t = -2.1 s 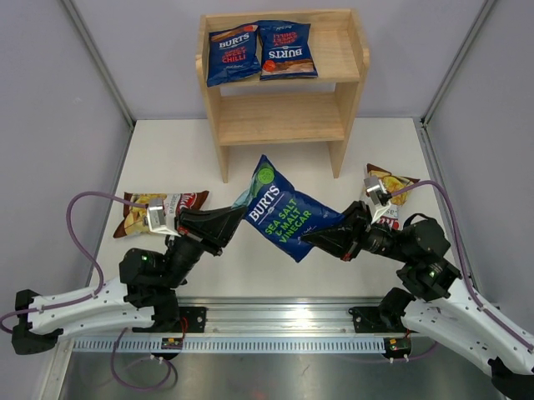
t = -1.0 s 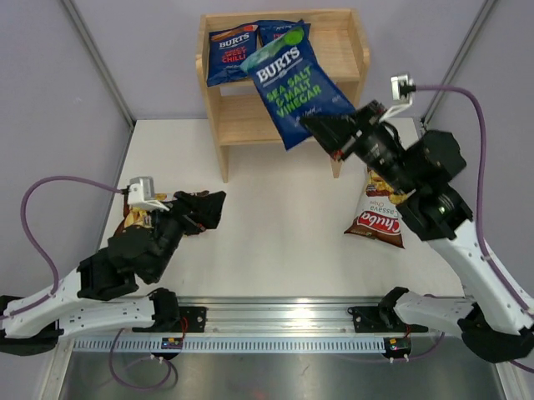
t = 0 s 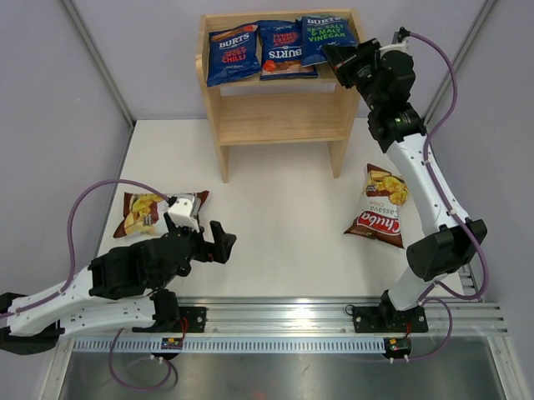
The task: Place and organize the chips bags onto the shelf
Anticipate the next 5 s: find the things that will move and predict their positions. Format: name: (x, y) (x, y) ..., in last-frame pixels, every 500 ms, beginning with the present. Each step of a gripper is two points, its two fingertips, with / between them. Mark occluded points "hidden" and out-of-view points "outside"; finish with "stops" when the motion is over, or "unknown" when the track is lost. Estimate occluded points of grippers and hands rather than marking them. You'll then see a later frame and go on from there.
blue Burts sea salt and malt vinegar chips bag: (327, 38) (327, 42) (327, 45) (327, 46) (323, 45) (328, 47) stops
robot's left gripper: (205, 229)/(235, 236) (207, 231)/(236, 239) (208, 232)/(238, 240) (211, 232)/(240, 239) (208, 233)/(237, 240) (210, 235)/(238, 242) (210, 235)/(238, 242) (209, 236)/(237, 242) (203, 223)/(235, 223) (150, 218)/(176, 201) (142, 250)/(149, 223)
robot's right gripper: (325, 48)/(326, 49) (326, 58)/(327, 59) (327, 63)/(328, 64) (325, 62)/(326, 63) (319, 63)/(319, 64) (327, 63)/(328, 65) (325, 56)/(333, 71) (334, 60)/(346, 82) (341, 81)/(364, 99) (340, 196)/(363, 194) (322, 223)/(338, 215)

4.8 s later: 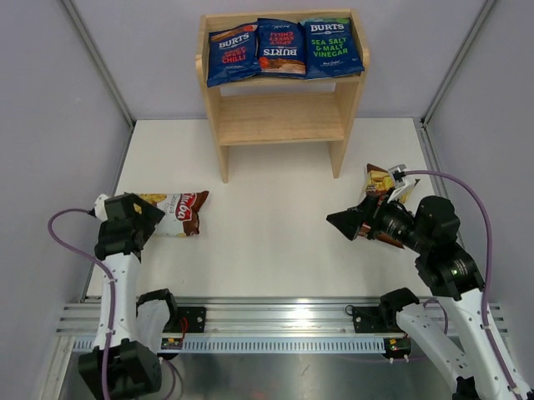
brown and white Chuba cassava chips bag: (161, 214) (161, 214) (161, 214) (162, 214) (162, 212) (161, 211) (170, 209) (181, 203) (186, 199) stops
robot's left gripper: (140, 239)/(157, 214) (144, 249)/(147, 223) (139, 248)/(138, 222) (135, 235)/(132, 210) (135, 228)/(132, 207) (136, 205)/(136, 202) (148, 198)/(148, 195) (155, 191)/(155, 189) (158, 188)/(156, 186) (161, 186)/(158, 185) (163, 186)/(157, 183)
robot's right gripper: (328, 216)/(347, 210) (318, 225)/(331, 217) (314, 221)/(325, 214) (312, 217)/(323, 211) (310, 212)/(320, 209) (310, 211)/(320, 208) (306, 209)/(315, 207) (262, 223)/(270, 221) (236, 224)/(244, 223) (212, 223)/(220, 218) (210, 222)/(215, 217)

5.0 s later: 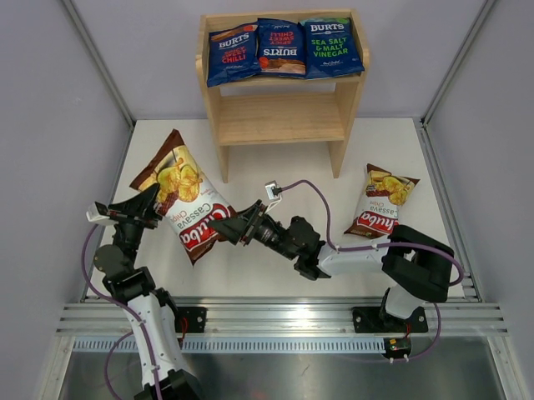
brown and white Chuba cassava chips bag: (185, 197) (205, 201) (240, 193) (271, 154) (268, 124) (246, 115) (240, 112) (243, 108) stops
robot's left gripper: (162, 186)/(158, 183) (158, 186)/(157, 170) (151, 207)/(159, 185) (157, 213)/(177, 198) (158, 211)/(181, 200) (160, 212)/(183, 202) (162, 211)/(185, 202) stops
robot's right gripper: (210, 221)/(215, 217) (226, 225)/(229, 221) (260, 222)/(264, 221) (288, 178)/(291, 180) (278, 131)/(280, 136) (247, 131)/(250, 137) (240, 127)/(242, 134) (248, 123)/(250, 129) (246, 119)/(248, 125) (244, 117)/(251, 136) (265, 127)/(278, 148)

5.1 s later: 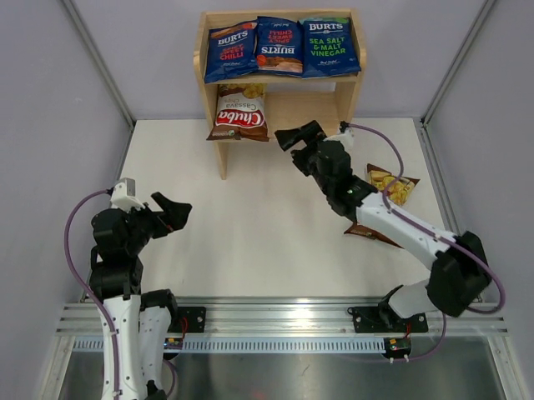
brown and white Chuba cassava chips bag: (382, 206) (382, 206) (382, 206) (381, 205) (380, 204) (380, 205) (377, 208) (373, 211) (363, 210) (364, 208) (357, 207)
robot's left gripper: (166, 212)/(189, 204) (197, 219)/(219, 218) (218, 234)/(238, 241) (220, 234)/(237, 247) (222, 236)/(238, 250) (223, 237)/(238, 252) (228, 237)/(246, 245) (275, 246)/(290, 257) (309, 224)/(321, 234) (334, 226)/(340, 237) (336, 228)/(340, 233)
robot's right gripper: (279, 132)/(295, 150) (383, 164)/(404, 182) (406, 182)/(417, 204) (402, 180)/(411, 199) (390, 174)/(398, 189) (390, 186)/(392, 191) (401, 192)/(402, 199) (397, 187)/(396, 193) (384, 185)/(381, 190) (383, 182)/(379, 187) (384, 181)/(381, 185)

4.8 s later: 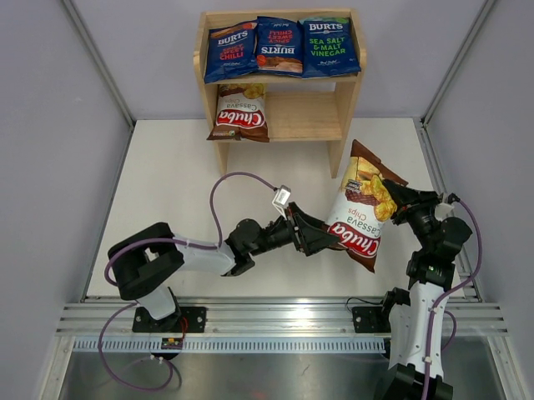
brown and white Chuba cassava chips bag: (364, 206) (348, 208) (333, 211) (307, 184) (309, 152) (314, 126) (317, 112) (318, 107) (315, 107) (316, 106) (318, 103)
robot's left gripper: (333, 226)/(340, 236) (329, 230)/(332, 234) (306, 234)/(307, 237) (291, 207)/(294, 207) (299, 170)/(302, 168) (304, 137)/(308, 135) (308, 121)/(312, 118) (302, 129)/(313, 123) (296, 136)/(319, 126) (288, 144)/(315, 137) (293, 124)/(320, 121)
robot's right gripper: (385, 180)/(381, 185) (380, 182)/(377, 187) (382, 163)/(382, 180) (382, 166)/(389, 180) (382, 166)/(387, 180) (380, 162)/(384, 174) (370, 163)/(373, 173) stops

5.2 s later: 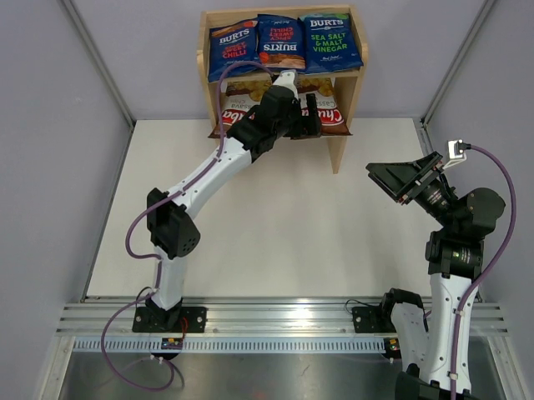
robot's left gripper: (291, 123)/(318, 121) (282, 139)/(308, 138) (286, 124)/(308, 123) (292, 114)/(307, 114) (297, 113)/(313, 113) (303, 110)/(319, 113) (290, 105)/(316, 108) (287, 105)/(296, 106) (278, 110)/(281, 110) (274, 112)/(278, 112) (260, 113)/(283, 113)

